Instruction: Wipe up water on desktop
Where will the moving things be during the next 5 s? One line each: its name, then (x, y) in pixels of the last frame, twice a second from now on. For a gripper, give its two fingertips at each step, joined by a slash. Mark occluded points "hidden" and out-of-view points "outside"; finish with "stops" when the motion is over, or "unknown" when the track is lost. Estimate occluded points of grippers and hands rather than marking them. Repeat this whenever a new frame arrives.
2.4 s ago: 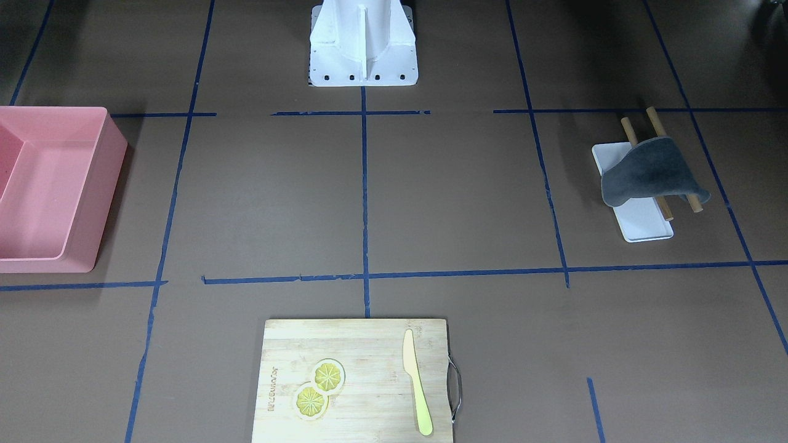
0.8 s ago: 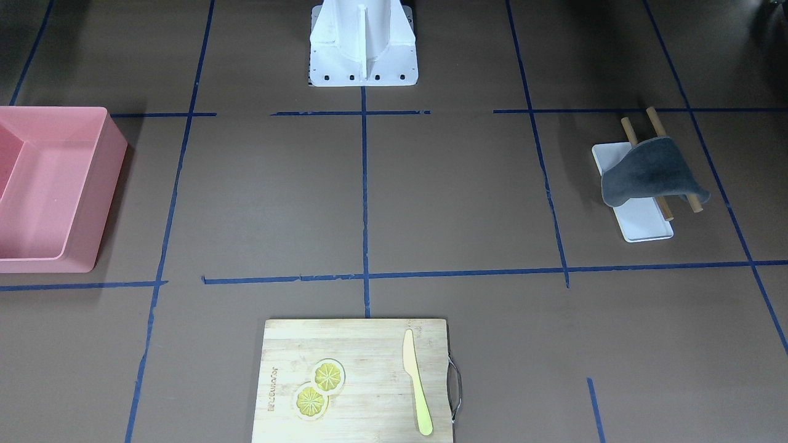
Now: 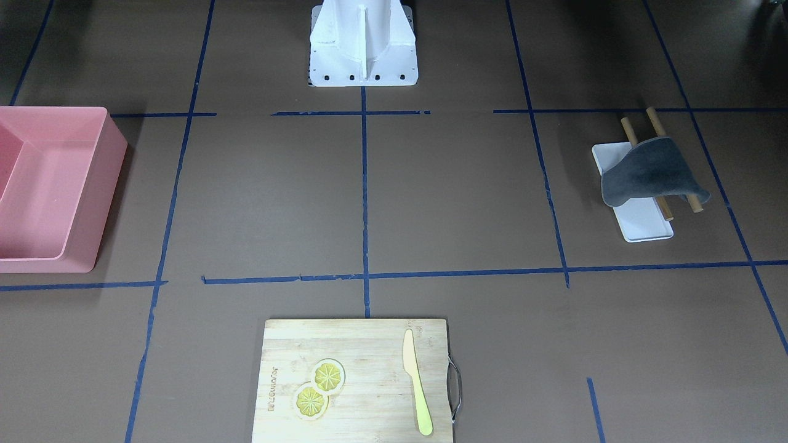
gray and pink cloth: (651, 172) (651, 172) (651, 172) (651, 172) (651, 172) (651, 172) (652, 172) (657, 171) (663, 170) (671, 166) (683, 156)
robot's left gripper: outside outside/(783, 151) (770, 154)/(731, 154) (731, 162)/(695, 163) (705, 164)/(669, 163) (701, 167)/(668, 167) (693, 170)/(671, 170) (684, 170)/(678, 170) (683, 166)/(682, 166) (714, 158)/(713, 158) (730, 145)/(729, 146)

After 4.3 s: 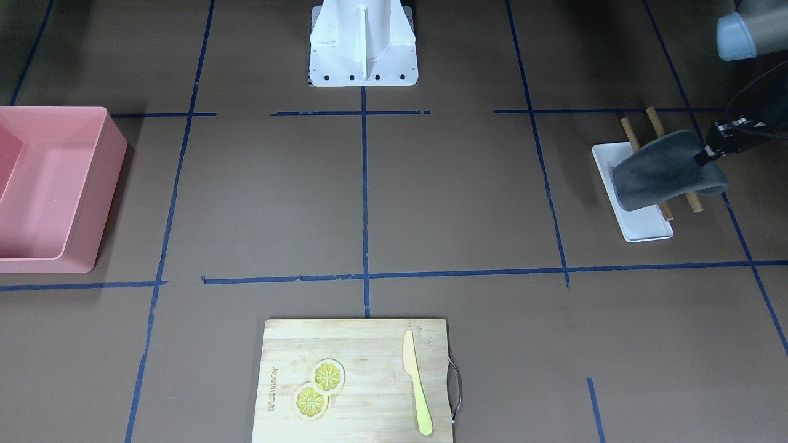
gray and pink cloth: (666, 170) (679, 160) (691, 150) (646, 148) (585, 149) (545, 162) (504, 175) (450, 185) (409, 193) (385, 184) (363, 174)
robot's left gripper: (700, 162)/(698, 162) (728, 150)/(727, 150) (727, 135)/(726, 136) (682, 128)/(680, 128) (606, 135)/(605, 136) (556, 146)/(555, 147) (522, 160)/(521, 161) (463, 173)/(462, 174) (413, 181)/(411, 182) (387, 174)/(386, 175) (366, 161)/(364, 162)
robot's right gripper: outside outside outside outside outside (121, 224)/(59, 257) (272, 183)/(220, 216) (331, 165)/(284, 193) (353, 146)/(308, 173) (363, 137)/(320, 163) (366, 136)/(324, 162)

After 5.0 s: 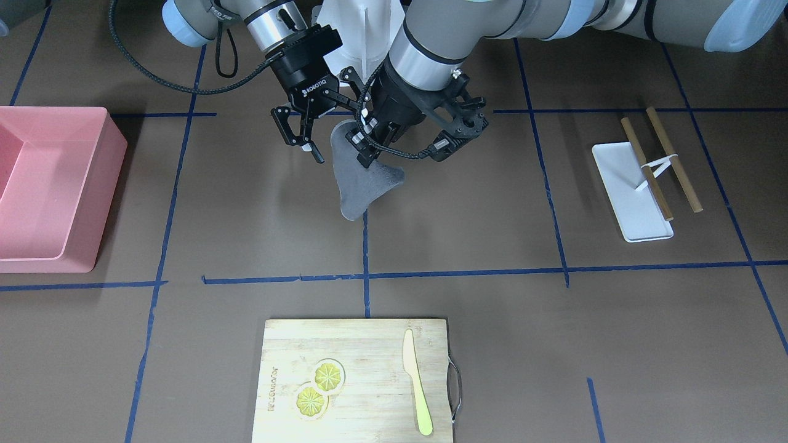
gray and pink cloth: (362, 174) (363, 175) (363, 177) (366, 176) (363, 174) (349, 168) (335, 162) (314, 157) (292, 153) (269, 149) (252, 164)
robot's left gripper: (366, 161)/(364, 162) (365, 165)/(363, 166) (366, 167)/(364, 168) (365, 166)/(364, 167) (368, 162)/(361, 166) (392, 152)/(354, 173) (448, 150)/(410, 171) (571, 145)/(538, 163) (669, 127)/(631, 138) (751, 122)/(709, 129) outside/(743, 124)
robot's right gripper: (366, 136)/(324, 162) (363, 142)/(334, 160) (360, 145)/(342, 157) (355, 146)/(354, 146) (355, 143)/(355, 143) (354, 142)/(354, 143) (336, 137)/(335, 137) (288, 154)/(288, 154) (241, 149)/(240, 149) (258, 123)/(258, 123) (243, 136)/(242, 136)

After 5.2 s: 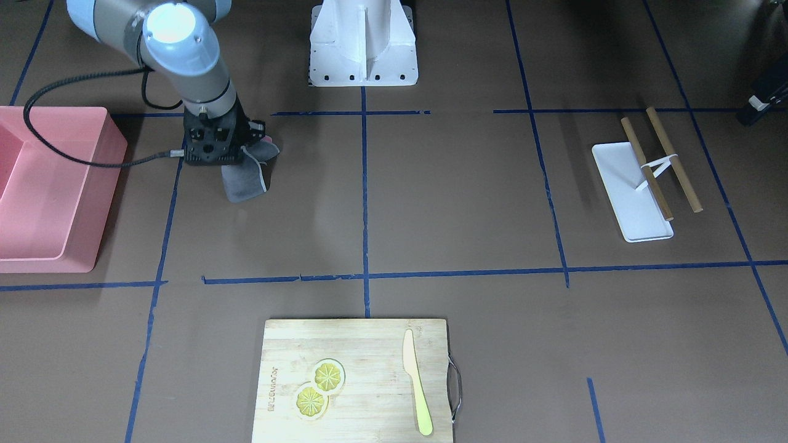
gray and pink cloth: (248, 170) (223, 199) (199, 228) (196, 235) (212, 222) (237, 196) (263, 167) (272, 158) (244, 189) (214, 217) (182, 242)
robot's left gripper: outside/(744, 123) outside/(743, 114) (787, 108)/(743, 111) (787, 109)/(743, 113) outside/(754, 122) outside/(762, 130) outside/(763, 131) outside/(762, 128) outside/(762, 127) outside/(764, 127) outside/(773, 125)
robot's right gripper: (238, 151)/(238, 151) (216, 211)/(216, 211) (176, 243)/(175, 243) (176, 249)/(175, 249) (225, 216)/(225, 216) (281, 158)/(280, 158) (301, 125)/(300, 125) (266, 166)/(266, 166) (226, 205)/(225, 205) (205, 233)/(205, 233) (183, 251)/(183, 251)

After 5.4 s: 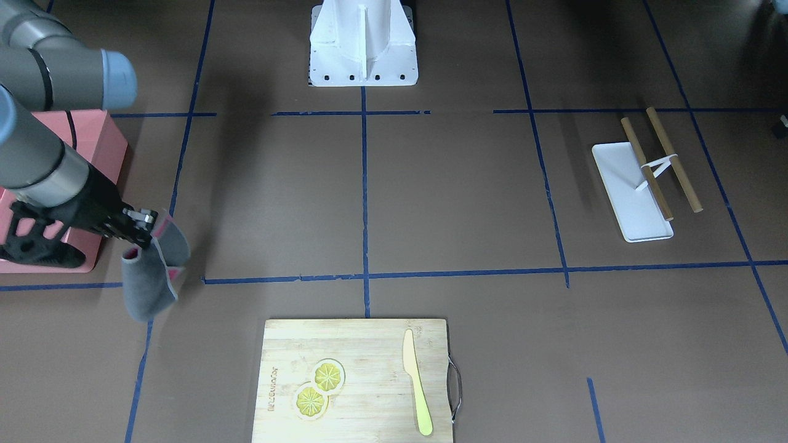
gray and pink cloth: (155, 265) (69, 206) (16, 174) (30, 196) (38, 205) stops
robot's left gripper: outside/(780, 138) outside outside outside outside outside outside outside outside outside outside
robot's right gripper: (139, 234)/(138, 234) (52, 158)/(51, 158) outside outside outside outside outside outside stops

